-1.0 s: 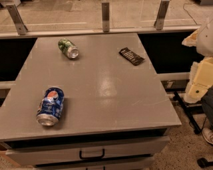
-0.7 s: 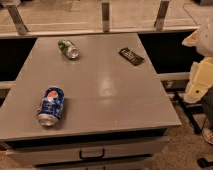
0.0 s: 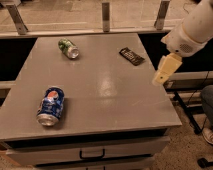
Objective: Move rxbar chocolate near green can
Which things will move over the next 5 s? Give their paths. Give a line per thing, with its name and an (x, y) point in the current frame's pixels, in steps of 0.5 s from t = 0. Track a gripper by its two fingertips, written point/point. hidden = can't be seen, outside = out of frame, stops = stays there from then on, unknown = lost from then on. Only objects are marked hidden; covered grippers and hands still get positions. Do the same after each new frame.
dark chocolate rxbar: (132, 56) (132, 56) (132, 56) (131, 57) (127, 59) stops
robot gripper with yellow fingers: (155, 83)/(158, 72) (141, 76)/(146, 64) (126, 68)/(134, 56) (123, 63)/(132, 53) (125, 57)/(128, 54) (124, 58)/(128, 54) (123, 58)/(127, 54) (121, 60)/(127, 54) (118, 64)/(129, 52) (119, 67)/(130, 54) (119, 67)/(130, 55)

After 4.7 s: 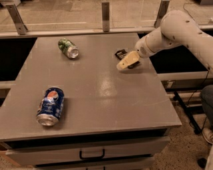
dark chocolate rxbar: (127, 59) (127, 59) (127, 58) (125, 55) (123, 48) (122, 43) (115, 46) (105, 55) (95, 58) (87, 59) (86, 63)
robot gripper with yellow fingers: (119, 68)/(130, 55) (120, 67)/(130, 56) (121, 64)/(128, 56) (122, 58)/(125, 53) (120, 51)/(123, 46) (119, 46)/(122, 41) (113, 50)/(116, 45) (103, 58)/(105, 53) (94, 61)/(96, 55) (86, 62)/(89, 56) (83, 65)/(89, 55)

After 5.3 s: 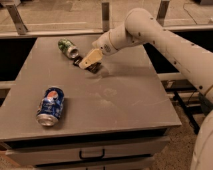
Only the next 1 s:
robot gripper with yellow fingers: (82, 66)/(91, 54) (102, 46)/(110, 35) (122, 26)/(130, 15)

